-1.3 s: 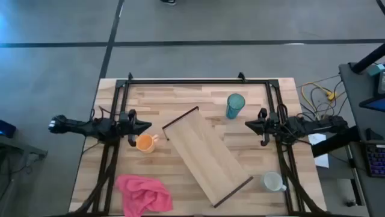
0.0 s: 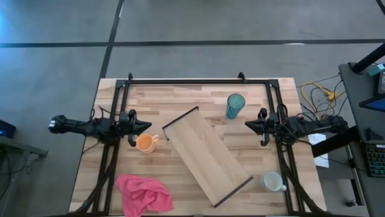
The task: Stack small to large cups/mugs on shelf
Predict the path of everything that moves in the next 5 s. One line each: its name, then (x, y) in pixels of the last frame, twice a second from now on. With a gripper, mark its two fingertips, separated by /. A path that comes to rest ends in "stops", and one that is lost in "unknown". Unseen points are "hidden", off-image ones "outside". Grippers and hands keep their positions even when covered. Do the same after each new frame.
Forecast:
robot's left gripper: (152, 126)/(152, 126) (152, 125)/(152, 125) (152, 126)/(152, 126) (152, 125)/(152, 125) (149, 124)/(149, 124) (136, 113)/(136, 113) (129, 107)/(129, 107) (130, 104)/(129, 107) (135, 103)/(134, 107) (142, 104)/(142, 109) (142, 109)/(142, 114)
robot's right gripper: (245, 123)/(245, 123) (245, 123)/(245, 123) (245, 123)/(245, 123) (244, 123)/(244, 123) (249, 119)/(249, 118) (262, 104)/(262, 104) (261, 97)/(261, 96) (243, 107)/(244, 103) (243, 109)/(244, 106) (241, 112)/(243, 110) (240, 111)/(241, 109)

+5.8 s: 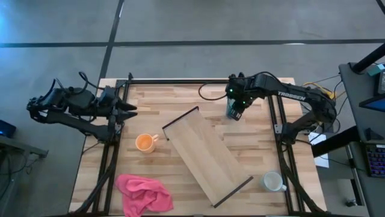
teal plastic tumbler: (235, 105) (235, 105) (235, 105) (233, 104) (225, 99) (208, 94) (207, 108) (204, 112) (202, 116) (199, 119) (197, 120)
robot's left gripper: (143, 112)/(144, 116) (144, 112)/(144, 117) (144, 112)/(144, 117) (143, 112)/(144, 117) (144, 112)/(144, 117) (144, 112)/(144, 117) (145, 112)/(145, 117) (149, 114)/(150, 119) (156, 118)/(157, 122) (163, 119)/(164, 124) (165, 120)/(167, 125)
robot's right gripper: (235, 109)/(236, 107) (234, 109)/(235, 107) (232, 110)/(233, 108) (232, 107)/(232, 107) (225, 97)/(225, 97) (218, 98)/(218, 98) (217, 112)/(217, 112) (214, 117)/(214, 117) (209, 120)/(209, 120) (206, 122)/(206, 122) (203, 122)/(202, 121)

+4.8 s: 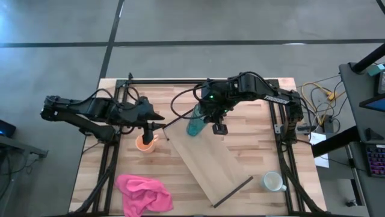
robot's left gripper: (164, 119)/(166, 124) (167, 121)/(168, 126) (167, 120)/(168, 126) (167, 120)/(168, 126) (167, 122)/(168, 127) (148, 135)/(150, 140) (148, 140)/(150, 144) (154, 140)/(155, 144) (155, 137)/(156, 142) stops
robot's right gripper: (205, 123)/(204, 122) (200, 125)/(199, 123) (196, 129)/(195, 127) (196, 125)/(196, 124) (200, 123)/(200, 121) (225, 132)/(225, 130) (229, 139)/(229, 137) (262, 148)/(263, 147) (270, 170)/(271, 169) (275, 177)/(276, 176) (276, 174)/(277, 173)

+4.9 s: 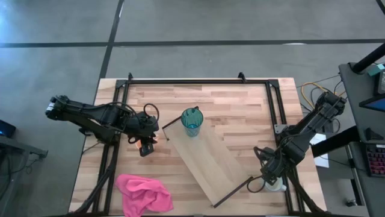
pale blue-white mug: (272, 181) (272, 181) (272, 181) (272, 181) (271, 180) (268, 173) (264, 162) (251, 154) (237, 146) (222, 137) (219, 142)
robot's left gripper: (155, 137)/(156, 142) (157, 137)/(158, 142) (158, 137)/(159, 142) (159, 137)/(160, 142) (159, 137)/(160, 142) (159, 137)/(160, 142) (161, 137)/(163, 142) (162, 137)/(163, 142) (162, 137)/(163, 142) (164, 137)/(165, 142) (166, 137)/(167, 142)
robot's right gripper: (276, 174)/(277, 172) (276, 174)/(277, 172) (276, 174)/(278, 170) (274, 174)/(277, 171) (275, 172)/(276, 172) (278, 171)/(278, 171) (273, 156)/(273, 156) (259, 137)/(259, 137) (239, 127)/(239, 127) (228, 128)/(228, 128) (219, 133)/(219, 133)

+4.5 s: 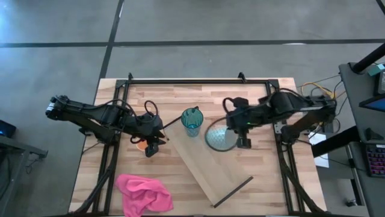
pale blue-white mug: (222, 137) (219, 142) (216, 146) (213, 151) (210, 151) stops
robot's left gripper: (164, 137)/(165, 142) (166, 137)/(167, 142) (168, 137)/(169, 142) (180, 140)/(181, 145) (192, 147)/(192, 152) (193, 149)/(193, 151) (193, 150)/(193, 150) (199, 154)/(199, 154) stops
robot's right gripper: (228, 128)/(228, 128) (219, 133)/(219, 133) (222, 140)/(222, 140) (217, 142)/(217, 141) (214, 143)/(214, 142) (213, 143)/(213, 142) (208, 143)/(208, 143) stops

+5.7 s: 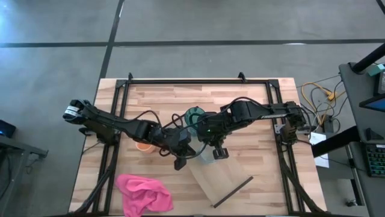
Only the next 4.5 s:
robot's left gripper: (195, 154)/(195, 154) (196, 155)/(196, 155) (194, 153)/(194, 154) (193, 153)/(193, 154) (189, 151)/(189, 152) (171, 147)/(171, 147) (148, 146)/(148, 147) (145, 145)/(146, 149) (148, 147)/(150, 150) (149, 145)/(151, 148)
robot's right gripper: (206, 143)/(206, 143) (210, 143)/(210, 143) (209, 144)/(209, 144) (207, 145)/(207, 142) (209, 143)/(209, 140) (214, 140)/(214, 137) (214, 139)/(214, 137) (215, 139)/(215, 137) (219, 138)/(219, 135) (220, 138)/(219, 135)

